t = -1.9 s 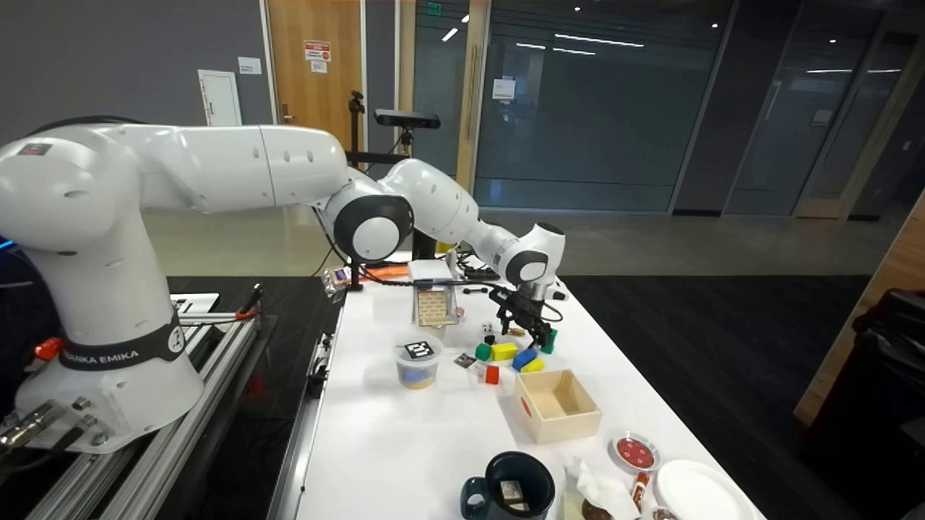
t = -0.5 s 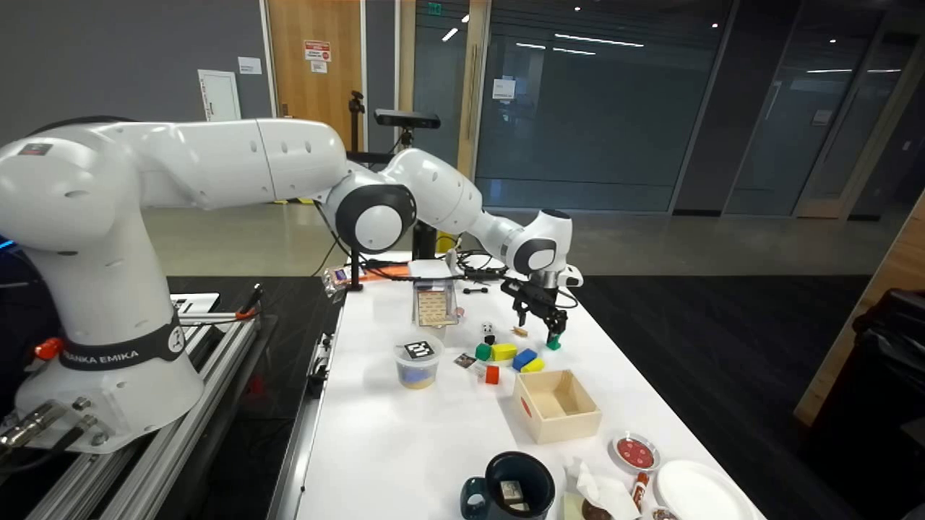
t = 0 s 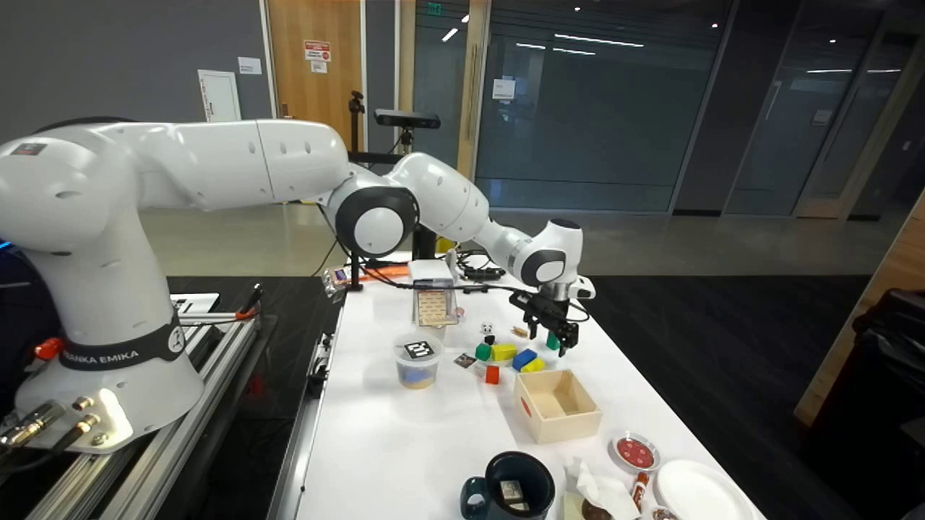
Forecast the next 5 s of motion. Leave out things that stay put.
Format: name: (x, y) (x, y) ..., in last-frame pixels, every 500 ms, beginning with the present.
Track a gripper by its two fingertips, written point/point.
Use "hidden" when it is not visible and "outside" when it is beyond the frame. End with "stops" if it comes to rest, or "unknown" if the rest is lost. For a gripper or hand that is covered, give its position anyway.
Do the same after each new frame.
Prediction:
gripper: (561, 354)/(534, 339) (571, 369)/(544, 353) (568, 362)/(539, 346) (542, 364)/(512, 347) (528, 367)/(497, 351) (525, 362)/(494, 347) (525, 361)/(495, 346) (522, 353)/(491, 339) (506, 351)/(476, 338) (507, 358)/(478, 344) (503, 362)/(475, 348)

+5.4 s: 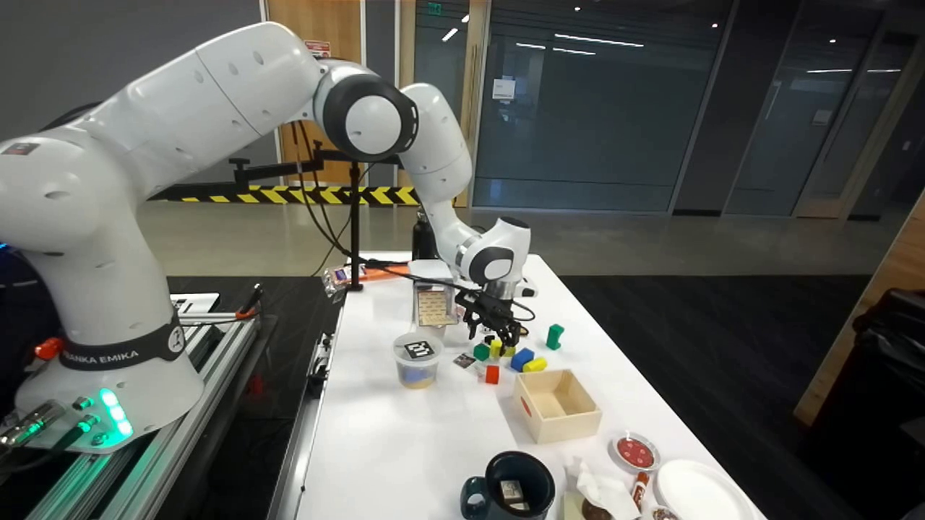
yellow rectangular block: (500, 348) (502, 344) (502, 342) (502, 342) (502, 342) (502, 342) (503, 342) (503, 342) (506, 346) (512, 344) (530, 346)
gripper: (502, 354)/(474, 339) (501, 345)/(478, 328) (502, 351)/(481, 334) (513, 347)/(494, 329) (510, 351)/(499, 339) (511, 349)/(503, 340) (516, 351)/(498, 334) (523, 352)/(505, 336) (518, 352)/(509, 344) (520, 349)/(513, 343) (542, 345)/(534, 339)

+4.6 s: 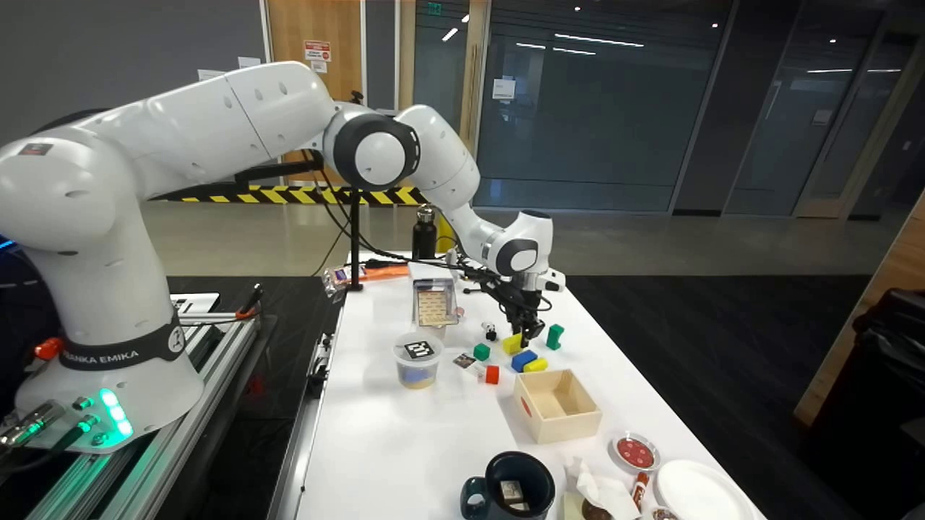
yellow rectangular block: (513, 344) (535, 347) (556, 360) (573, 362) (570, 334) (571, 310) (566, 321) (572, 327) (577, 332) (581, 337) (580, 342)
gripper: (524, 347)/(517, 340) (546, 348)/(538, 341) (570, 363)/(562, 355) (586, 362)/(578, 355) (579, 331)/(572, 324) (584, 307)/(579, 301) (578, 320)/(573, 313) (591, 333)/(586, 326) (592, 334)/(586, 327) stops

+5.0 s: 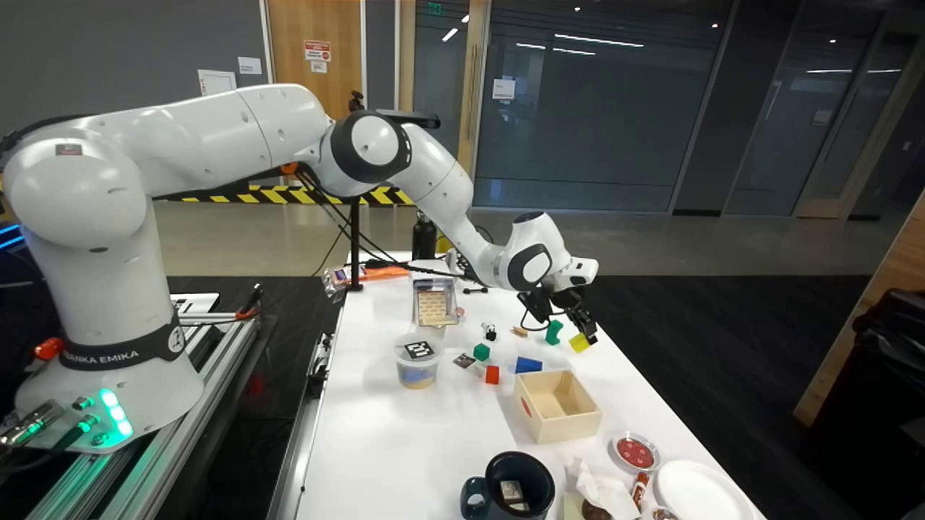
gripper: (593, 340)/(587, 334) (587, 341)/(580, 335) (589, 336)/(582, 330) (589, 341)/(575, 326) (573, 343)/(554, 326) (576, 335)/(554, 319) (569, 333)/(542, 319) (560, 328)/(531, 314) (545, 318)/(517, 304) (561, 312)/(532, 300) (552, 317)/(523, 305)

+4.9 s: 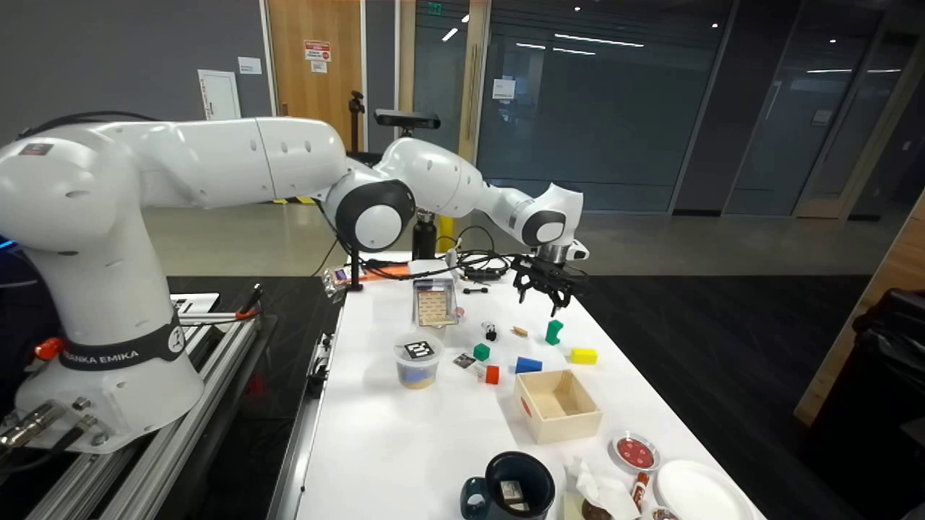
tall green block: (554, 332) (554, 332) (554, 332) (554, 332) (554, 332) (554, 332) (554, 332) (554, 333) (558, 335) (566, 333) (580, 328)
gripper: (553, 315)/(524, 303) (554, 319)/(525, 308) (563, 314)/(532, 307) (565, 319)/(534, 312) (566, 320)/(536, 314) (563, 324)/(533, 316) (572, 325)/(543, 317) (571, 329)/(552, 323) (567, 329)/(557, 326) (572, 330)/(562, 326) (587, 319)/(576, 316)

